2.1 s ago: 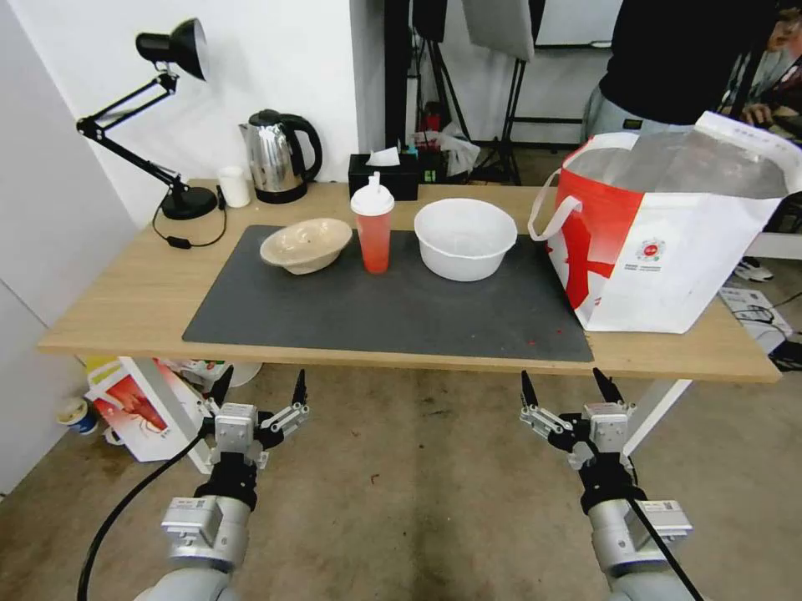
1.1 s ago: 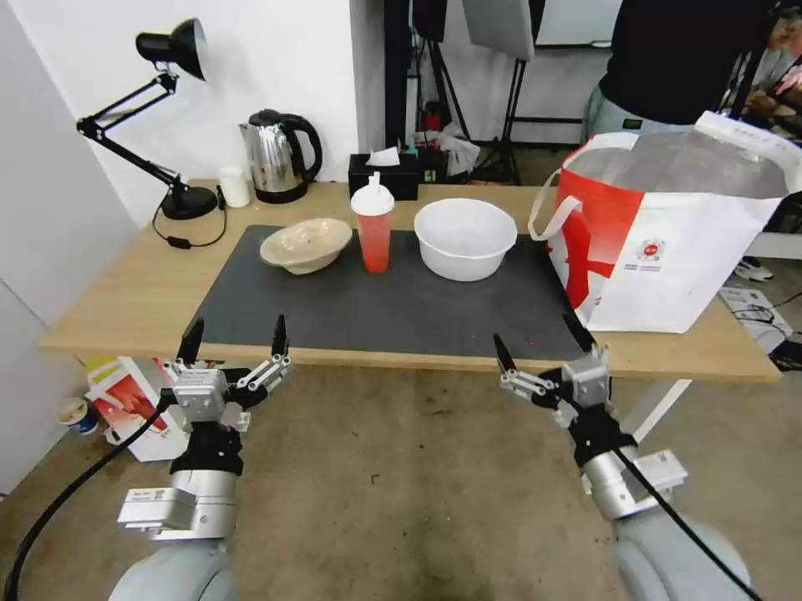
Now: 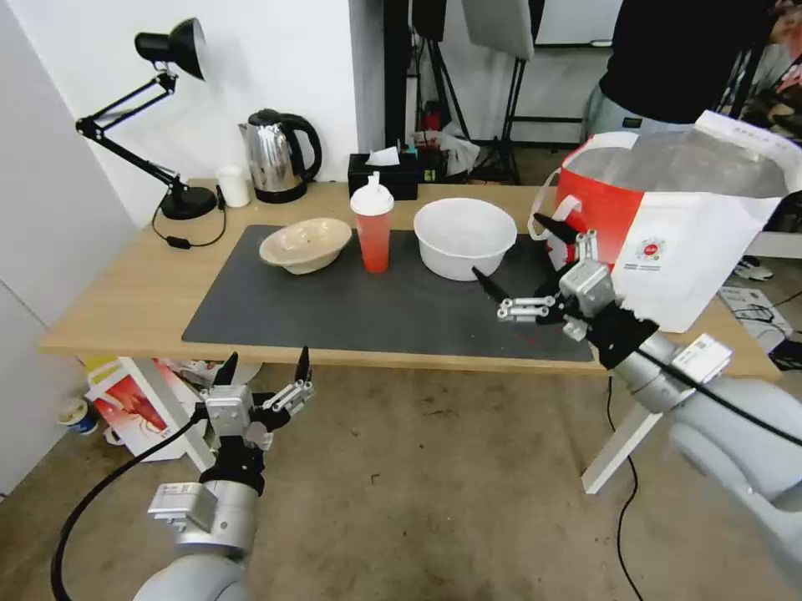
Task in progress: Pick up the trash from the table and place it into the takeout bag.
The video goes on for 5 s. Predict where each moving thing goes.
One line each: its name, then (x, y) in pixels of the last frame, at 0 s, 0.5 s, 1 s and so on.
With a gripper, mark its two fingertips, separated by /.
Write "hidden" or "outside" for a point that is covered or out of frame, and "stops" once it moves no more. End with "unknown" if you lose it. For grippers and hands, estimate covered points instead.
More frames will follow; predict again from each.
robot's left gripper: (239, 357)/(306, 351) (243, 363)/(309, 359) (249, 355)/(315, 352) (245, 353)/(311, 350) (246, 354)/(312, 350) (249, 355)/(315, 351) (256, 355)/(321, 352) stops
robot's right gripper: (533, 215)/(474, 267) (520, 164)/(464, 223) (472, 198)/(438, 242) (450, 209)/(413, 243) (456, 199)/(419, 232) (464, 198)/(428, 230) (474, 204)/(441, 232) (472, 213)/(441, 237) (461, 225)/(431, 251) (458, 229)/(428, 255) (459, 245)/(431, 272)

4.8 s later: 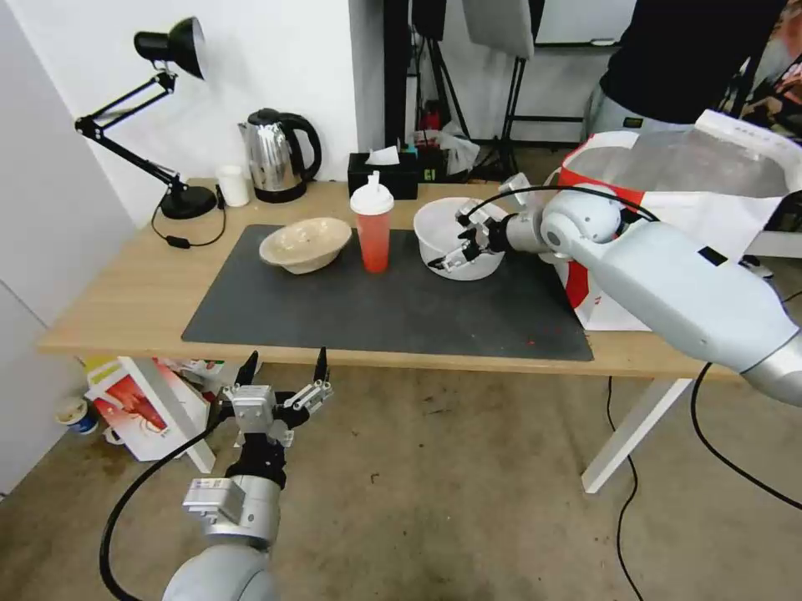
white plastic bowl: (465, 239) (465, 239) (465, 239) (465, 239) (467, 239) (471, 242) (474, 243) (484, 187) (493, 124) (527, 93) (579, 86)
robot's left gripper: (259, 355)/(323, 351) (259, 355)/(323, 351) (260, 356)/(324, 352) (260, 356)/(324, 352) (261, 355)/(325, 351) (260, 353)/(324, 348) (256, 351)/(321, 346) (253, 350)/(318, 344) (247, 347)/(313, 341) (241, 342)/(309, 335) (241, 337)/(308, 331)
robot's right gripper: (458, 239)/(429, 265) (464, 253)/(437, 279) (469, 251)/(440, 276) (469, 248)/(440, 271) (457, 255)/(440, 267) (443, 262)/(442, 263) (438, 255)/(438, 255) (443, 182)/(443, 182) (447, 119)/(446, 119) (464, 69)/(464, 69) (540, 84)/(540, 84)

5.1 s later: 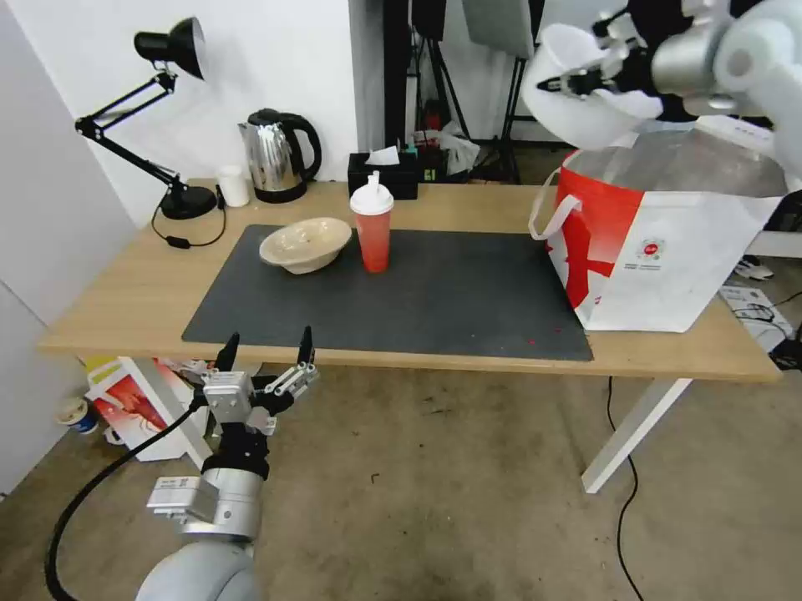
white plastic bowl: (589, 90) (637, 125) (649, 157) (637, 168) hidden hidden hidden hidden hidden hidden hidden
robot's left gripper: (240, 336)/(307, 330) (245, 338)/(312, 332) (253, 342)/(319, 336) (251, 342)/(317, 336) (250, 340)/(317, 334) (250, 339)/(317, 333) (241, 339)/(309, 332) (230, 341)/(298, 332) (225, 342)/(293, 332) (226, 352)/(294, 343) (230, 360)/(299, 352)
robot's right gripper: (546, 85)/(545, 85) (610, 114)/(610, 114) (603, 154)/(603, 154) (594, 156)/(587, 158) (614, 145)/(582, 154) (635, 140)/(587, 156) (664, 39)/(607, 38) (632, 76)/(560, 74) (616, 224)/(540, 227) (640, 337)/(557, 333) (642, 382)/(561, 373)

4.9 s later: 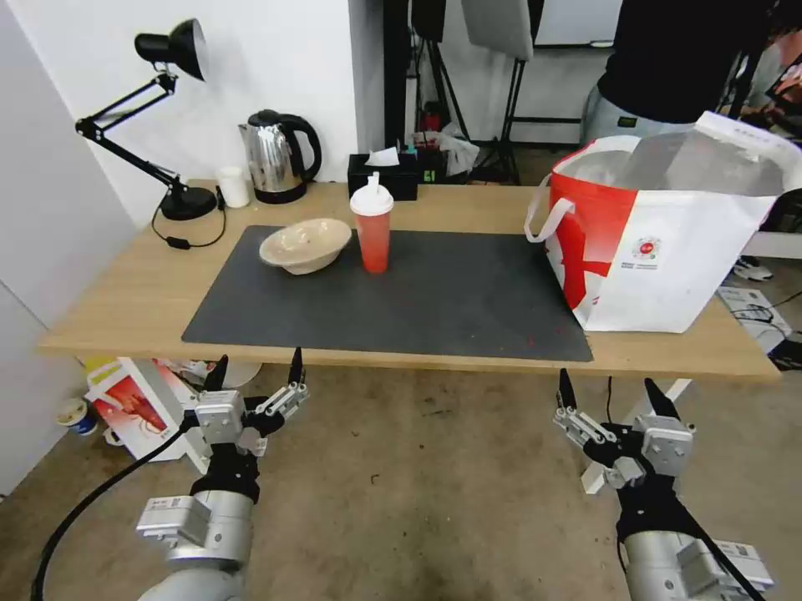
robot's left gripper: (229, 359)/(298, 351) (232, 365)/(300, 357) (232, 368)/(301, 360) (231, 371)/(300, 362) (232, 368)/(300, 358) (235, 367)/(302, 358) (232, 367)/(300, 358) (232, 368)/(300, 359) (233, 369)/(301, 359) (238, 371)/(305, 362) (242, 372)/(308, 362)
robot's right gripper: (644, 380)/(562, 371) (627, 379)/(548, 373) (626, 373)/(546, 367) (625, 374)/(545, 370) (538, 335)/(474, 347) (461, 263)/(410, 282) (442, 247)/(395, 261) (428, 227)/(384, 240) (422, 232)/(379, 246) (434, 218)/(391, 229) (429, 212)/(388, 220)

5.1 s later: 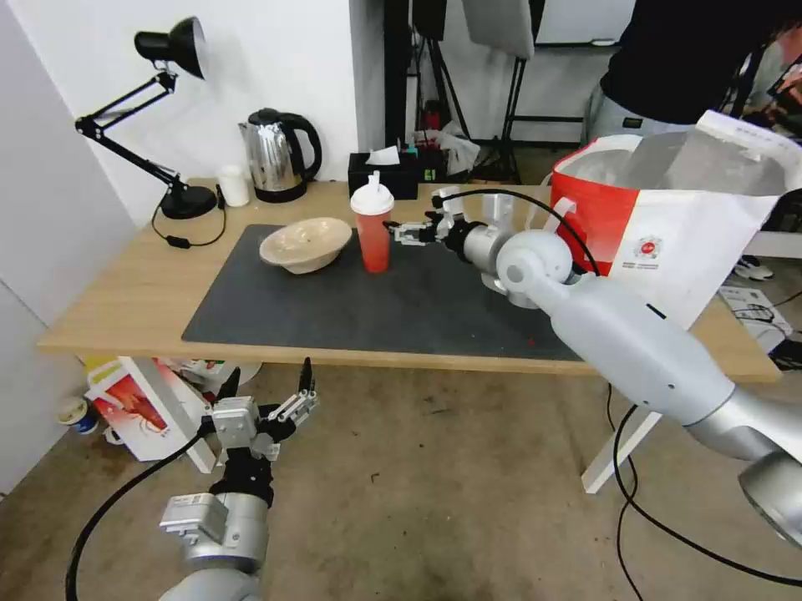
red drink cup with white lid: (373, 227) (373, 227) (373, 227) (373, 227) (373, 227) (373, 227) (372, 227) (372, 225) (397, 177) (492, 102) (626, 92)
robot's left gripper: (241, 371)/(308, 361) (239, 370)/(305, 360) (238, 366)/(305, 356) (238, 365)/(304, 354) (237, 368)/(302, 356) (239, 368)/(304, 357) (237, 368)/(302, 356) (234, 369)/(301, 357) (230, 366)/(297, 355) (230, 358)/(299, 347) (248, 356)/(315, 347)
robot's right gripper: (424, 214)/(383, 223) (416, 219)/(376, 230) (411, 216)/(371, 227) (404, 218)/(364, 229) (403, 220)/(365, 229) (395, 216)/(357, 226) (384, 218)/(347, 229) (378, 226)/(356, 232) (387, 180)/(378, 182) (489, 67)/(486, 68) (629, 98)/(625, 99)

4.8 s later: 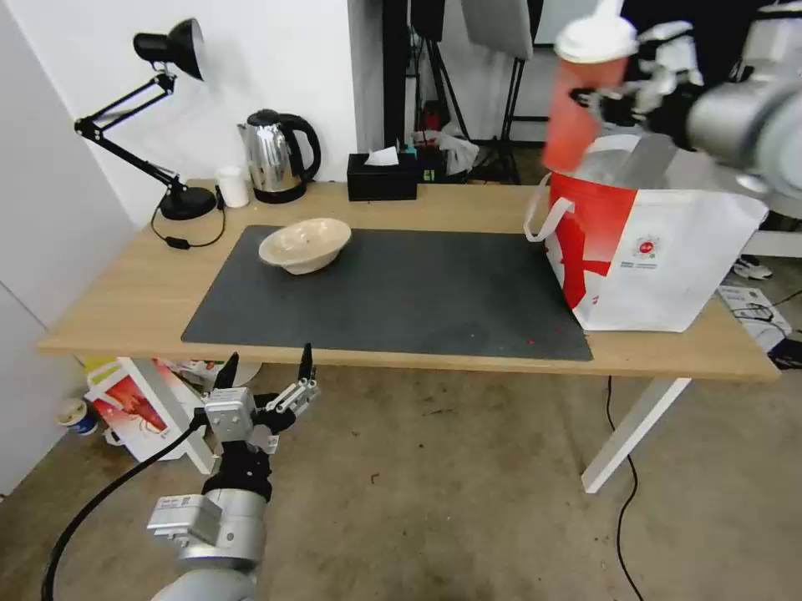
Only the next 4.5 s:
red drink cup with white lid: (584, 89) (689, 98) (710, 113) (686, 141) (661, 166) hidden hidden hidden hidden hidden
robot's left gripper: (240, 357)/(309, 347) (261, 356)/(327, 348) (270, 360)/(334, 352) (265, 362)/(330, 354) (255, 361)/(321, 352) (252, 356)/(319, 348) (251, 355)/(319, 346) (249, 355)/(317, 346) (245, 356)/(313, 346) (241, 359)/(309, 348)
robot's right gripper: (585, 92)/(581, 92) (686, 100)/(682, 100) (707, 113)/(704, 113) (682, 141)/(679, 141) (656, 164)/(653, 164) (669, 169)/(637, 168) (691, 166)/(633, 164) (701, 129)/(640, 127) (685, 64)/(617, 50) (675, 188)/(593, 184)

